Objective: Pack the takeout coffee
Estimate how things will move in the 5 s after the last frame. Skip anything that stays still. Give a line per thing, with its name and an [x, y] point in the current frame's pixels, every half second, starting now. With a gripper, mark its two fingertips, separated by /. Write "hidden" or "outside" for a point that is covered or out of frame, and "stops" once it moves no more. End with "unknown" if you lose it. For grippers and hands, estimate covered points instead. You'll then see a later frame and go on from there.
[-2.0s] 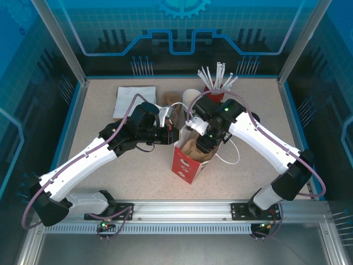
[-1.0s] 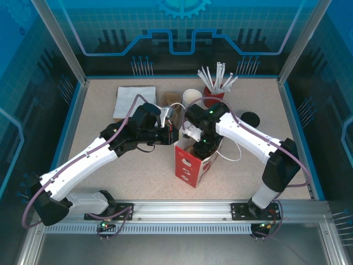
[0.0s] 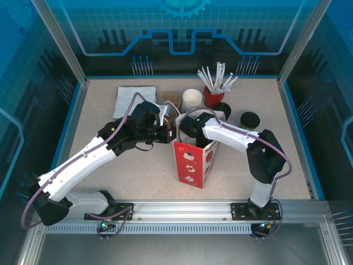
red and white paper bag: [197, 148] [195, 145] [193, 143] [190, 140] [186, 139] [182, 138] stops
brown cardboard cup carrier: hidden hidden hidden [190, 145] [187, 144] [184, 142] stops
robot's left gripper: [177, 133]/[177, 133] [178, 134]/[178, 134] [177, 140]/[177, 140] [173, 135]/[173, 135] [166, 133]/[169, 133] [151, 134]/[166, 135] [136, 121]/[154, 124] [152, 104]/[171, 113] [168, 95]/[183, 107] [171, 98]/[182, 109] [178, 102]/[179, 103]
robot's right gripper: [203, 166]/[208, 159] [196, 158]/[205, 146] [198, 133]/[213, 124] [226, 107]/[246, 107] [240, 116]/[261, 120] [241, 117]/[263, 121] [241, 119]/[262, 122] [240, 122]/[261, 125] [240, 125]/[261, 128] [239, 126]/[261, 129] [240, 130]/[261, 132]

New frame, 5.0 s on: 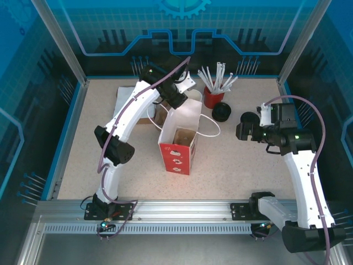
red and white paper bag: [181, 136] [194, 130] [192, 131] [188, 137] stops
brown cardboard cup carrier: [183, 141] [192, 137] [190, 138] [186, 142] stops
robot's left gripper: [179, 102]/[179, 103] [174, 102]/[174, 102] [167, 107]/[174, 109] [142, 97]/[164, 101] [124, 113]/[147, 114] [121, 115]/[144, 116] [122, 115]/[144, 116] [122, 115]/[145, 116] [122, 115]/[145, 116] [128, 114]/[150, 115] [140, 107]/[161, 108]
robot's right gripper: [240, 130]/[261, 132] [249, 129]/[270, 132] [249, 131]/[269, 135] [247, 131]/[267, 135] [243, 128]/[262, 130] [241, 124]/[260, 126] [239, 122]/[258, 124] [240, 122]/[257, 123] [241, 122]/[257, 123] [244, 122]/[262, 123] [238, 128]/[257, 126]

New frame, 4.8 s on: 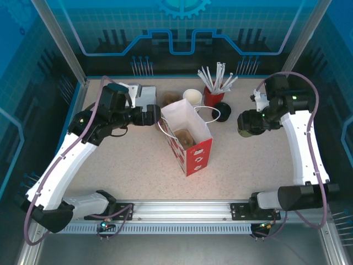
green coffee cup with black lid: [250, 125] [237, 122] [209, 128] [192, 130] [189, 132] [191, 138] [193, 140] [194, 141] [195, 143] stops
robot's left gripper: [137, 110]/[158, 111] [144, 104]/[165, 106] [152, 99]/[171, 103] [155, 106]/[172, 111] [156, 113]/[171, 116] stops
robot's right gripper: [242, 126]/[260, 126] [231, 125]/[250, 122] [206, 130]/[224, 124] [180, 132]/[198, 124] [180, 135]/[197, 127] [182, 143]/[198, 134] [184, 144]/[201, 136] [185, 147]/[202, 138] [187, 150]/[203, 142] [186, 152]/[202, 144] [187, 154]/[202, 146]

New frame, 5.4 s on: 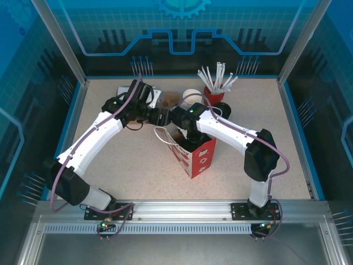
robot's left gripper: [154, 115]/[169, 118] [154, 115]/[169, 118] [154, 114]/[169, 117] [154, 114]/[169, 117] [154, 113]/[169, 116] [154, 113]/[169, 116] [156, 114]/[169, 116] [157, 114]/[170, 116] [156, 114]/[171, 117] [155, 111]/[172, 113] [151, 107]/[168, 108]
robot's right gripper: [188, 157]/[203, 149] [189, 159]/[203, 151] [189, 161]/[204, 152] [190, 162]/[204, 153] [190, 162]/[204, 153] [190, 162]/[204, 153] [187, 161]/[203, 151] [183, 157]/[201, 147] [182, 150]/[200, 140] [183, 143]/[202, 133] [186, 127]/[205, 118]

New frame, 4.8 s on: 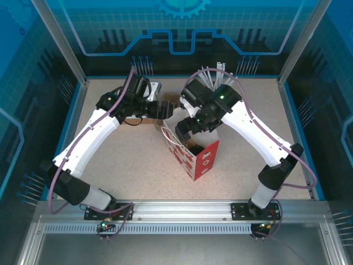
white paper-wrapped straw: [223, 89] hidden [223, 89] [223, 89] [223, 89] [222, 89] [222, 88] [226, 84] [230, 88] [217, 110] [205, 121]
robot's left gripper: [153, 109]/[170, 111] [147, 107]/[165, 109] [133, 112]/[153, 115] [130, 116]/[150, 118] [131, 116]/[151, 118] [131, 117]/[152, 119] [131, 117]/[152, 119] [130, 117]/[150, 118] [128, 116]/[149, 117] stops
robot's right gripper: [183, 136]/[202, 127] [200, 108]/[217, 103] [215, 88]/[229, 86] [225, 83]/[236, 85] [226, 86]/[232, 87] [227, 82]/[228, 82] [228, 77]/[228, 77] [236, 72]/[236, 72] [245, 77]/[246, 77] [238, 98]/[238, 98] [211, 112]/[211, 112]

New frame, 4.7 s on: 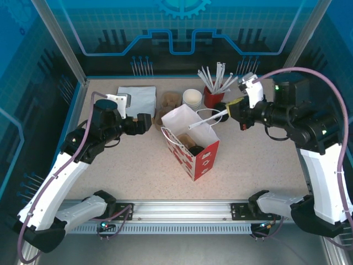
white paper-wrapped straw: [211, 118] [200, 122] [189, 126] [185, 133] [192, 144] stops
robot's left gripper: [127, 115]/[148, 117] [127, 116]/[148, 117] [127, 118]/[148, 119] [126, 118]/[147, 119] [122, 115]/[142, 111] [102, 111]/[116, 99] [104, 121]/[112, 109] [109, 117]/[115, 108] [113, 118]/[117, 111] [114, 115]/[117, 109] [116, 114]/[119, 109]
robot's right gripper: [228, 106]/[228, 106] [201, 112]/[201, 112] [186, 115]/[186, 115] [180, 119]/[185, 114] [190, 109]/[202, 99] [209, 117]/[228, 106] [214, 119]/[233, 109] [212, 121]/[231, 111] [211, 122]/[230, 113] stops

